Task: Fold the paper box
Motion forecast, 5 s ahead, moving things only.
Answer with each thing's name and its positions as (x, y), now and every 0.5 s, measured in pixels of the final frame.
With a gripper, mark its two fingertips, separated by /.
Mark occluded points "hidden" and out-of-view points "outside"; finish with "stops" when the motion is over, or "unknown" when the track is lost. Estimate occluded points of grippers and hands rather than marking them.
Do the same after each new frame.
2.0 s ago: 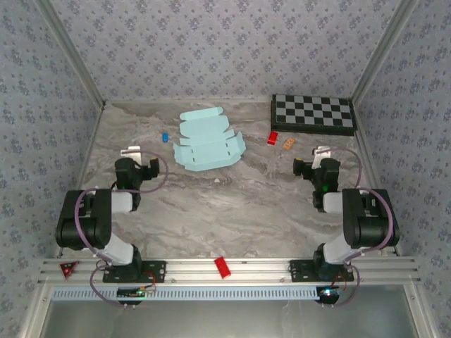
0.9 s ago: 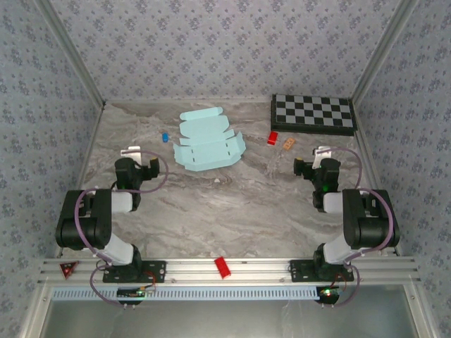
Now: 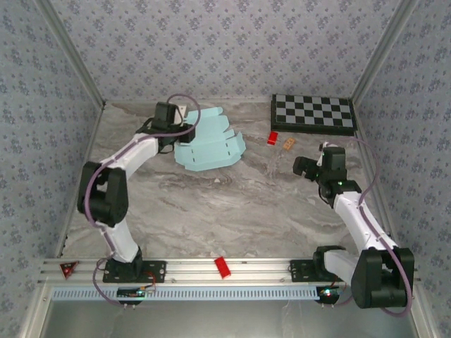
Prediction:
light blue paper box: (209, 142) (209, 142) (211, 147) (217, 161) (218, 164) (218, 166) (218, 174) (221, 181) stops
robot's left gripper: (184, 131)/(191, 131) (200, 144)/(200, 144) (204, 157)/(205, 157) (218, 177)/(218, 177) (213, 154)/(219, 154) (211, 152)/(211, 152) (202, 167)/(202, 167) (206, 193)/(206, 193) (205, 180)/(206, 180) (206, 178)/(206, 178) (208, 192)/(208, 192)
robot's right gripper: (300, 162)/(324, 169) (296, 163)/(320, 170) (291, 164)/(314, 170) (277, 173)/(300, 177) (250, 174)/(269, 174) (236, 173)/(238, 173) (240, 177)/(241, 178) (234, 166)/(235, 166) (234, 160)/(235, 159) (246, 173)/(246, 173) (238, 167)/(239, 167)

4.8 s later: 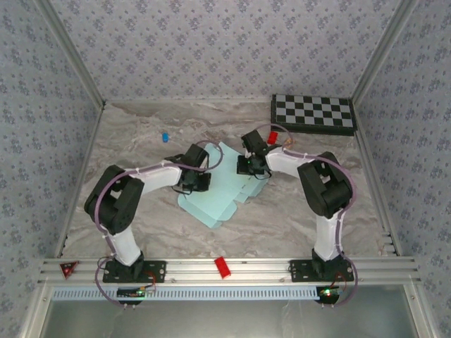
robot's left gripper: (204, 187)/(204, 187) (211, 195)/(211, 195) (211, 164)/(215, 163) (200, 151)/(208, 150) (199, 153)/(207, 152) (204, 153)/(210, 152) (212, 151)/(217, 150) (214, 152)/(220, 152) (195, 150)/(205, 149) (180, 178)/(194, 176) (189, 180)/(200, 177)

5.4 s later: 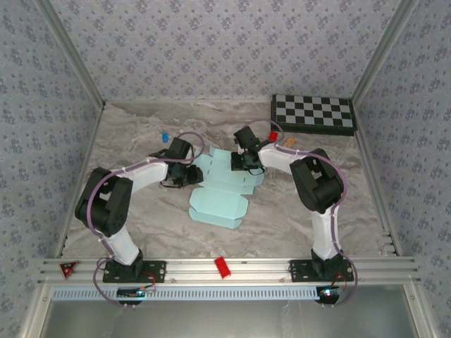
robot's left gripper: (193, 181)/(200, 180) (197, 177)/(202, 176) (206, 177)/(212, 176) (202, 172)/(209, 172) (214, 180)/(214, 180) (217, 189)/(217, 189) stops
robot's right gripper: (237, 165)/(237, 165) (237, 165)/(237, 165) (237, 165)/(237, 165) (239, 167)/(239, 167) (245, 170)/(245, 170) (248, 170)/(248, 170) (245, 146)/(254, 145) (245, 150)/(254, 148) (246, 156)/(254, 155) (247, 158)/(252, 157) (249, 159)/(252, 158)

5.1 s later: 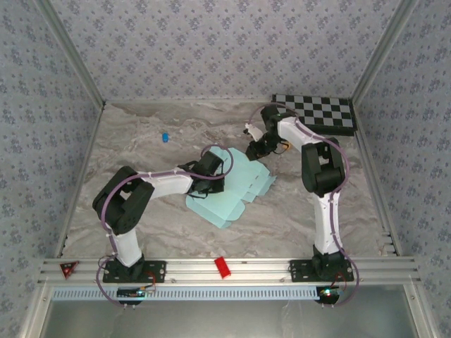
light blue paper box: (228, 185) (229, 182) (232, 174) (231, 171) (228, 174) (229, 176) (230, 179) (229, 178) (228, 176) stops
robot's left gripper: (219, 186)/(219, 186) (220, 186)/(220, 186) (209, 188)/(215, 187) (208, 192)/(209, 192) (213, 193)/(213, 193) (215, 191)/(215, 191) (218, 191)/(218, 191) (215, 191)/(216, 191) (211, 195)/(211, 195) (213, 193)/(213, 193) (209, 191)/(214, 189)
robot's right gripper: (249, 159)/(251, 158) (250, 160)/(250, 159) (254, 147)/(255, 147) (246, 143)/(246, 142) (240, 148)/(240, 148) (236, 151)/(236, 151) (233, 154)/(234, 154) (234, 149)/(234, 149) stops

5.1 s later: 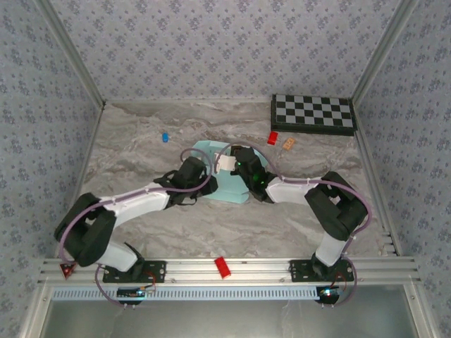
robot's left gripper: (207, 185)/(214, 184) (166, 169)/(177, 164) (172, 155)/(183, 151) (183, 160)/(193, 158) (190, 161)/(200, 161) (196, 161)/(204, 163) (202, 163)/(210, 165) (206, 161)/(214, 164) (209, 159)/(216, 161) (210, 158)/(214, 160) (211, 158)/(212, 159)

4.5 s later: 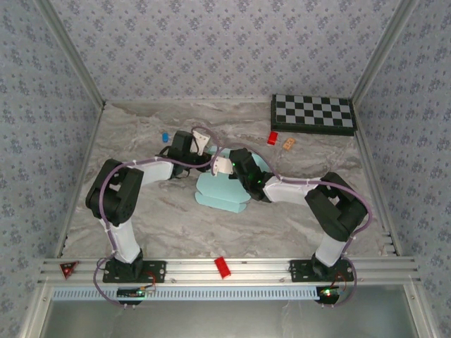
robot's left gripper: (210, 158)/(214, 160) (211, 158)/(212, 159) (209, 161)/(211, 161) (198, 170)/(200, 170) stops
robot's right gripper: (232, 154)/(232, 154) (230, 153)/(231, 152) (224, 152)/(231, 138) (234, 143)/(249, 132) (243, 149)/(254, 144) (245, 153)/(248, 152) (242, 156)/(245, 155) (237, 156)/(239, 155) (240, 156)/(243, 155) (252, 162)/(253, 161) (252, 166)/(253, 166)

